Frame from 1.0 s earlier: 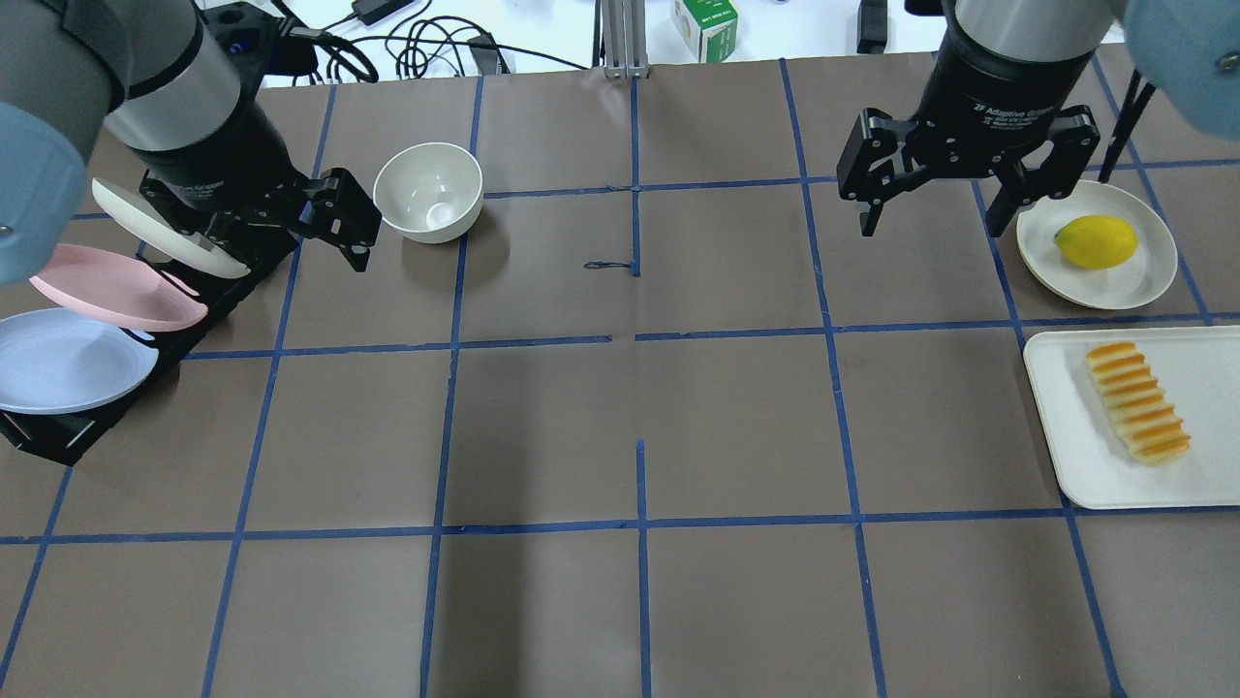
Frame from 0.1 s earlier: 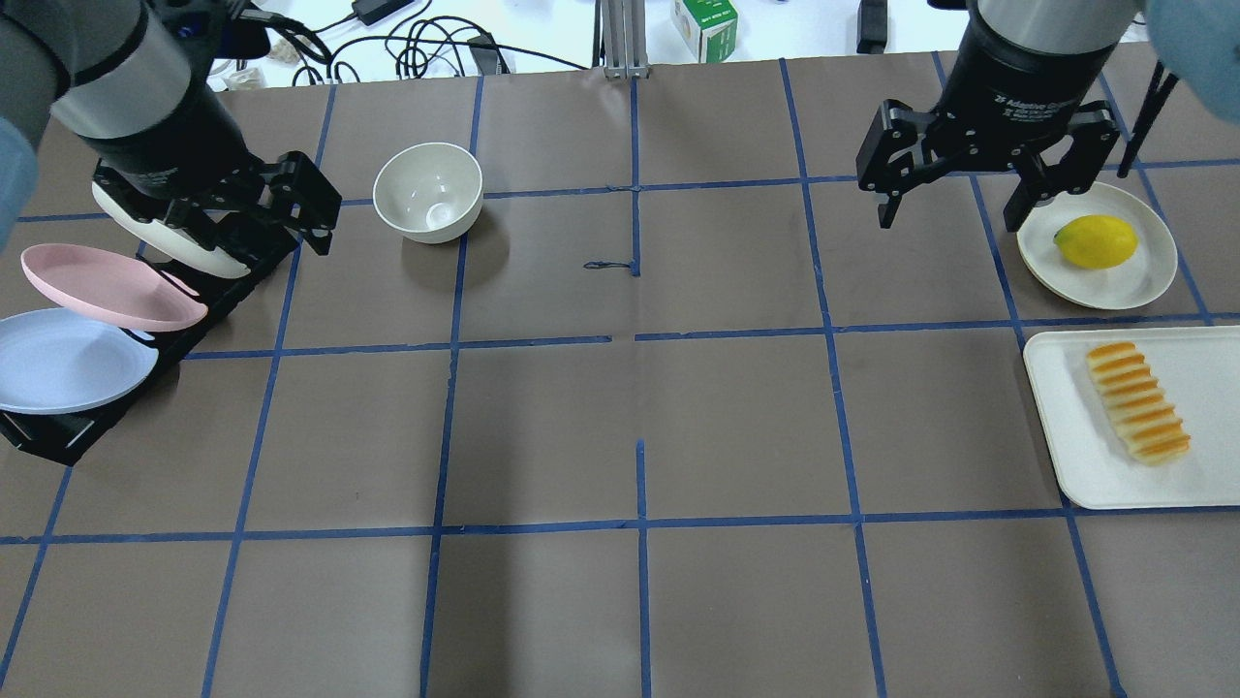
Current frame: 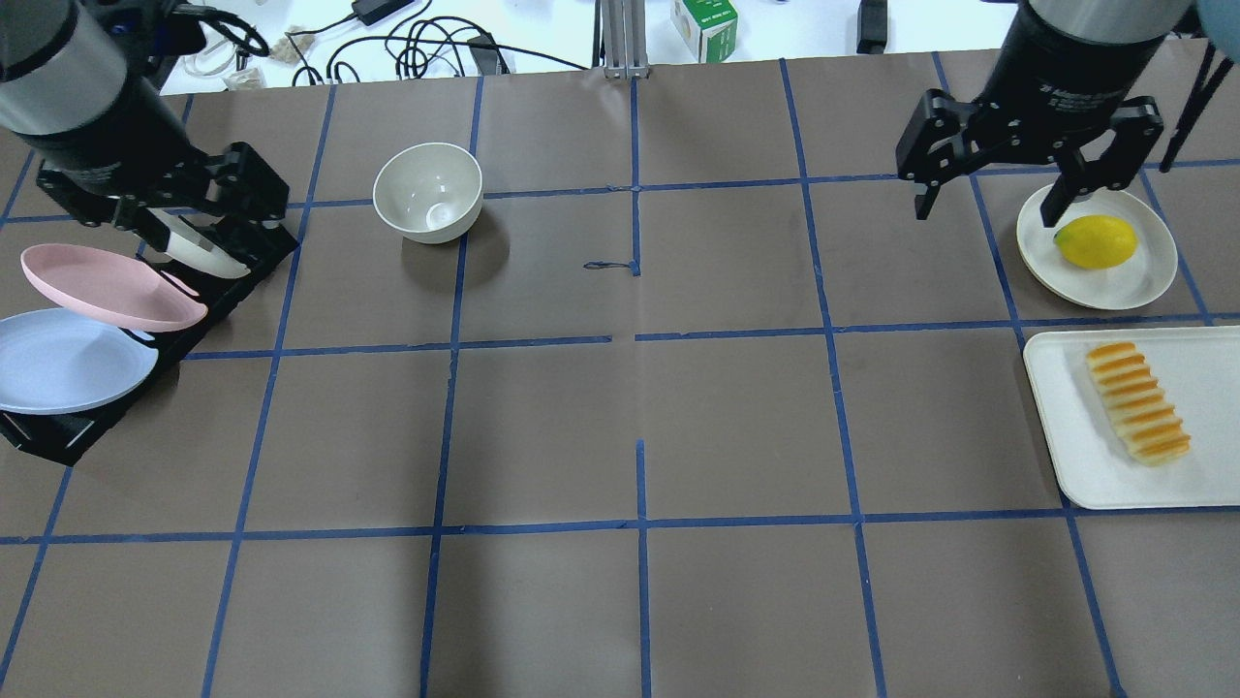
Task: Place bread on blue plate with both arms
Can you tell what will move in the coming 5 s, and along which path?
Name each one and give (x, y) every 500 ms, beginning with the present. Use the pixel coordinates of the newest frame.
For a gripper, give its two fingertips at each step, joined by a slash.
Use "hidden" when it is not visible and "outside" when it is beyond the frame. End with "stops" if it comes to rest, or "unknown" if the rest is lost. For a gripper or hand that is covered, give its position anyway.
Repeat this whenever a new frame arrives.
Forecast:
blue plate: (68, 361) (68, 361) (68, 361) (68, 361) (68, 361) (64, 361) (49, 362) (31, 377) (50, 439) (205, 422) (420, 361)
ridged golden bread: (1137, 401) (1137, 401) (1137, 401) (1137, 401) (1137, 401) (1138, 404) (1140, 412) (1158, 409) (1202, 352) (1164, 302) (1090, 272)
robot's left gripper: (172, 243)/(277, 240) outside/(103, 250) outside outside outside outside outside outside outside (42, 462)/(42, 462) (349, 362)/(349, 362)
robot's right gripper: (919, 213)/(1035, 221) (1054, 200)/(1169, 212) (1133, 237)/(1235, 247) (1144, 299)/(1232, 301) (1118, 360)/(1203, 358) (1094, 382)/(1172, 380) (1093, 400)/(1157, 397) (1131, 400)/(1158, 399) (1184, 343)/(1205, 342) (1161, 286)/(1173, 286) (1067, 255)/(1080, 256)

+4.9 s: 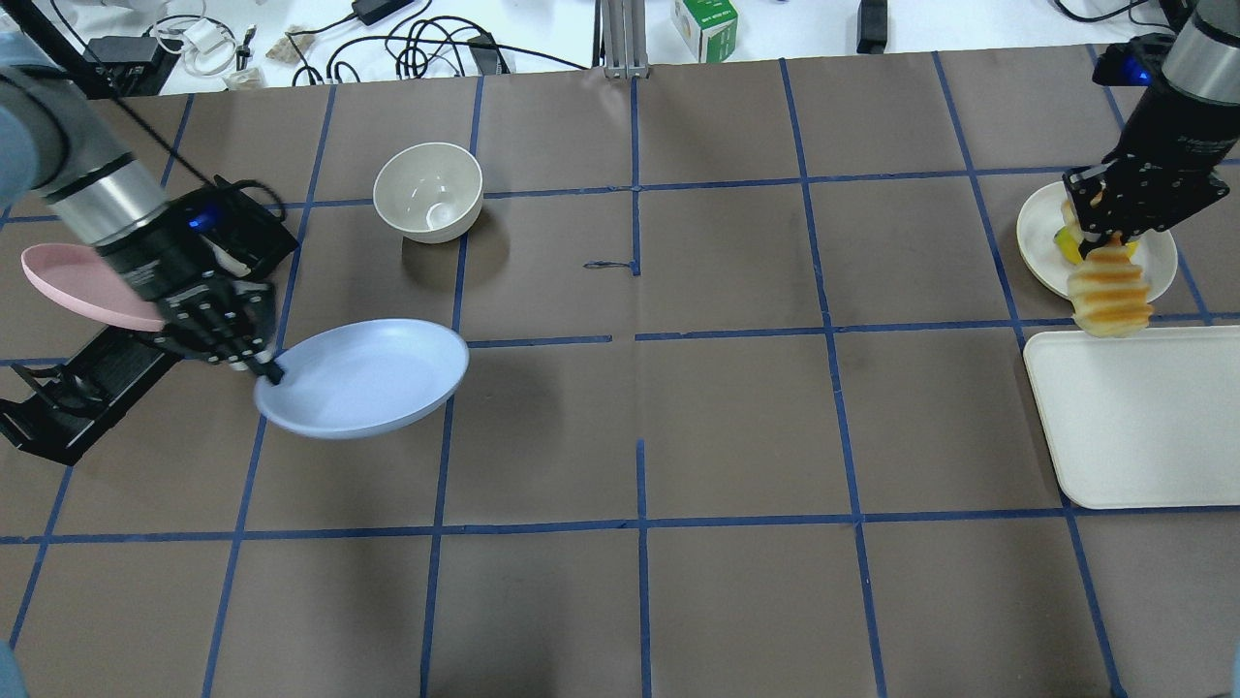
blue plate: (362, 378) (571, 317) (612, 320) (631, 330) stops
ridged golden bread: (1104, 273) (1052, 268) (932, 285) (804, 304) (695, 327) (640, 348) (627, 354) (622, 352) stops
robot's left gripper: (258, 391)/(258, 391) (502, 332)/(502, 332) (562, 344)/(562, 344) (546, 336)/(568, 326) (475, 275)/(535, 244) (392, 243)/(472, 212) (326, 246)/(421, 225) (309, 245)/(407, 228) (280, 238)/(381, 234) (282, 261)/(383, 258) (265, 223)/(366, 224)
robot's right gripper: (1088, 260)/(1101, 260) (1032, 254)/(1044, 254) (932, 258)/(944, 258) (799, 275)/(811, 275) (687, 299)/(698, 300) (627, 322)/(637, 322) (621, 333)/(630, 333) (602, 331)/(649, 330) (606, 309)/(677, 309) (731, 245)/(817, 251) (867, 218)/(970, 221)

